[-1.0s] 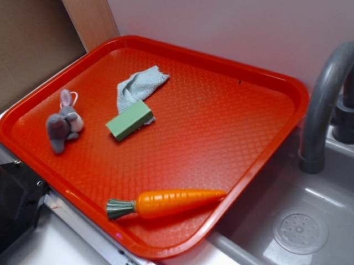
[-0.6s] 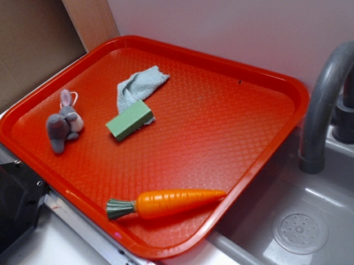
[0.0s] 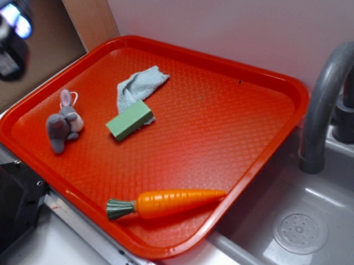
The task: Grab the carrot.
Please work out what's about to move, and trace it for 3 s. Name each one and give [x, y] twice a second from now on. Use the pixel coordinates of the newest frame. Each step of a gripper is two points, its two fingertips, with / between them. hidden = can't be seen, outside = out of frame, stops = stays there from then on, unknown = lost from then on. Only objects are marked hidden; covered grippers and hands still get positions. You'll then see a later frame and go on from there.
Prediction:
orange toy carrot: [165, 203] [165, 203] [165, 203] [165, 203] [165, 199] [160, 185] [143, 153]
robot's right gripper: [29, 23]/[27, 51] [125, 103]/[123, 142] [158, 155]/[158, 200] [166, 177]/[165, 223] [168, 190]/[167, 230] [167, 194]/[166, 227] [125, 99]/[137, 119]

